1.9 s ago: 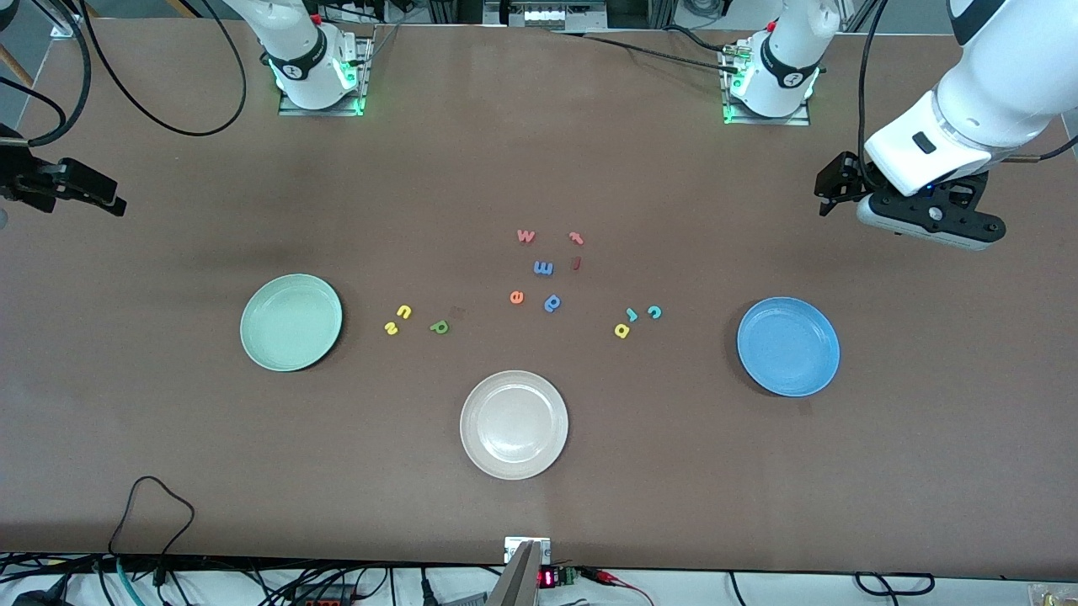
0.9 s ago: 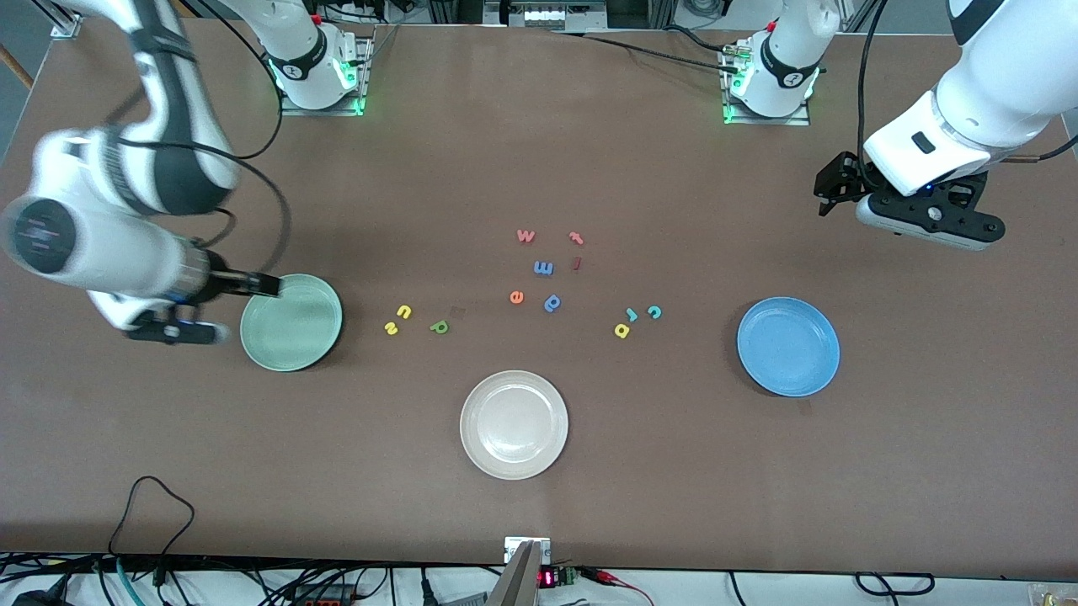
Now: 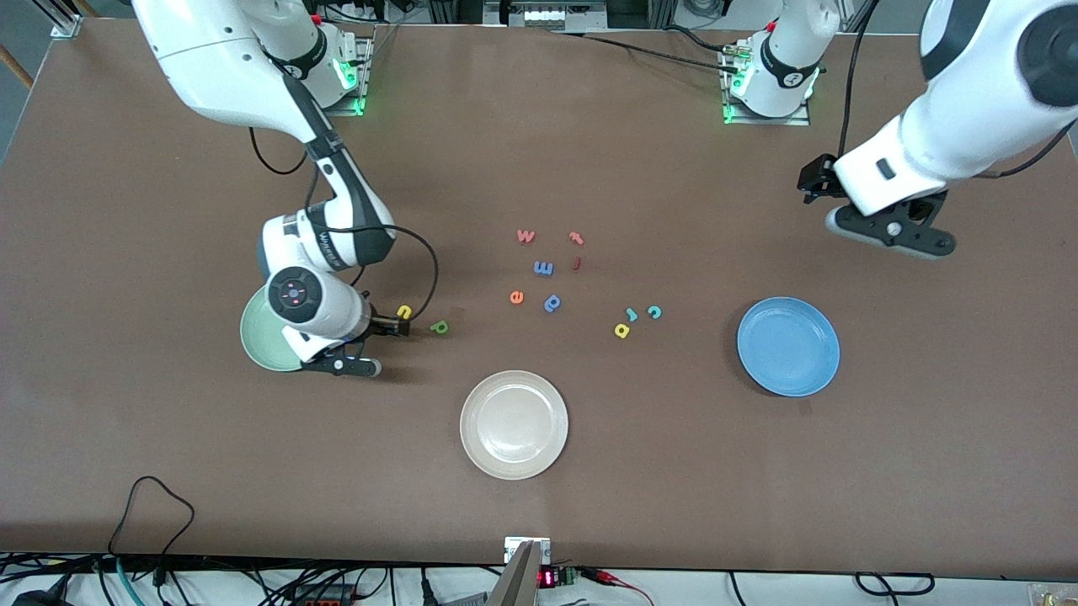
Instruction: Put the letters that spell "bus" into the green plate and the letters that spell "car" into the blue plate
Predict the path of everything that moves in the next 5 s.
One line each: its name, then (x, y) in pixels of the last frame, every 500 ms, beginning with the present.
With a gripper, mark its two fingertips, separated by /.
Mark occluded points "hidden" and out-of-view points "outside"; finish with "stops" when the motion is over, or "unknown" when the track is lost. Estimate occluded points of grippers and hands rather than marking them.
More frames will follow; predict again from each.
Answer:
yellow letter a: (622, 330) (622, 330) hidden hidden hidden hidden hidden hidden hidden hidden (760, 335)
robot's left gripper: (808, 198)/(872, 216) (727, 265)/(778, 283) (633, 309)/(676, 325) (603, 318)/(637, 336) (607, 324)/(626, 334) (621, 325)/(633, 331) (742, 322)/(757, 327) (760, 331)/(773, 336) (752, 331)/(774, 339) (684, 302)/(726, 327) (629, 311)/(657, 327)
robot's right gripper: (355, 324)/(398, 330) (371, 325)/(404, 333) (376, 321)/(402, 333) (380, 321)/(399, 331) (384, 323)/(397, 329) (384, 322)/(397, 329) (386, 324)/(397, 330) (320, 313)/(333, 317) (294, 320)/(307, 323) (291, 326)/(324, 335) (370, 300)/(407, 314)

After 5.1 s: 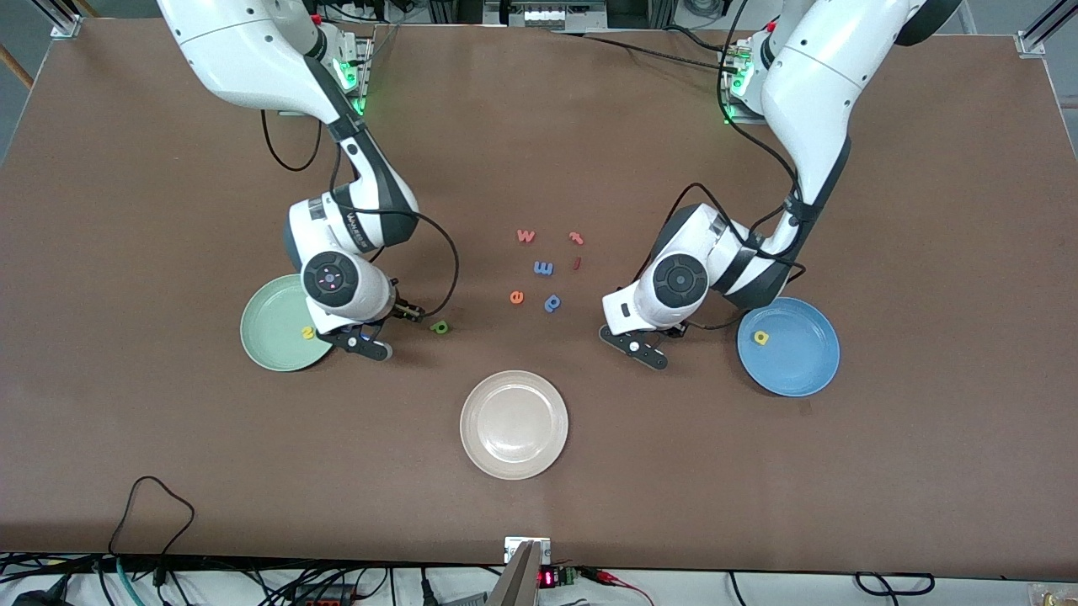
robot's left gripper: (627, 312)/(655, 327) (622, 303)/(646, 324) (617, 304)/(632, 318) (623, 308)/(632, 319) (667, 310)/(677, 321) (766, 333)/(778, 345) (726, 312)/(759, 343) (649, 300)/(690, 320) (637, 300)/(668, 318) (648, 307)/(660, 314) (707, 308)/(720, 315)
robot's right gripper: (377, 299)/(411, 312) (385, 304)/(407, 313) (392, 307)/(413, 316) (392, 305)/(413, 315) (396, 308)/(412, 315) (400, 310)/(411, 315) (387, 309)/(398, 313) (291, 315)/(303, 317) (305, 311)/(317, 311) (320, 317)/(359, 323) (372, 329)/(403, 333)

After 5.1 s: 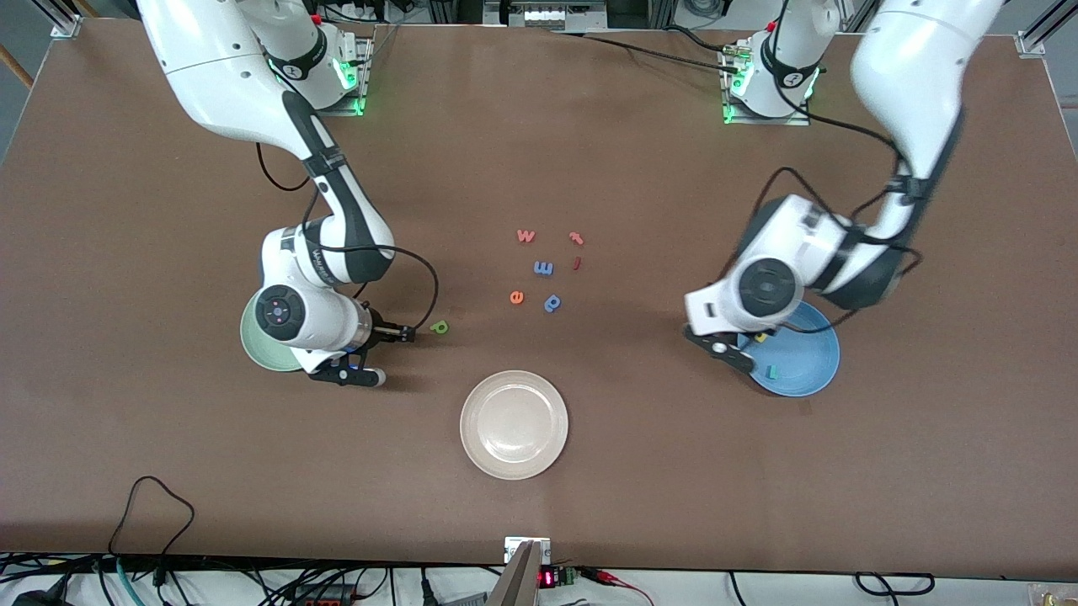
robot's left gripper: (728, 310)/(741, 317) (785, 323)/(806, 335) (802, 303)/(855, 330) (861, 265)/(927, 290) (887, 248)/(955, 261) (885, 226)/(953, 237) (882, 222)/(951, 232) (882, 222)/(950, 232) (882, 220)/(949, 231) (881, 215)/(949, 226) (882, 211)/(951, 222)
robot's right gripper: (378, 331)/(407, 334) (412, 330)/(437, 332) (419, 327)/(445, 327) (416, 330)/(442, 329) (426, 335)/(452, 333) (430, 334)/(455, 332) (428, 336)/(453, 333) (428, 335)/(452, 332) (434, 332)/(446, 331) (413, 327)/(424, 326) (321, 335)/(332, 334)

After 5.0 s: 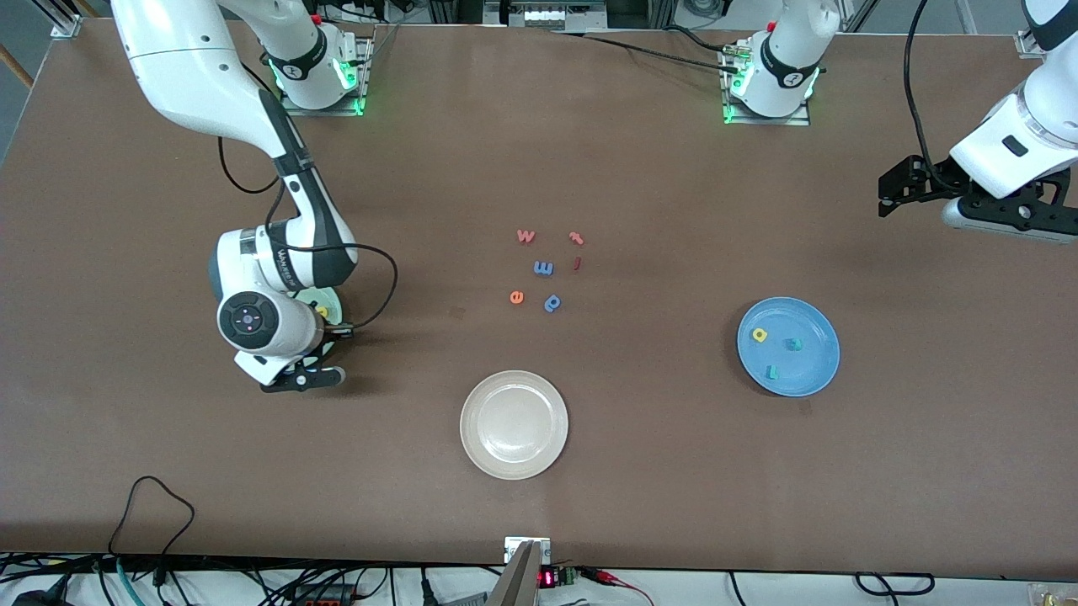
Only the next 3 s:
robot's right gripper: (321, 335)/(332, 334) (291, 322)/(299, 322) (265, 326)/(287, 324) (216, 317)/(271, 321) (111, 299)/(176, 310) outside/(63, 262) (38, 230)/(103, 235)

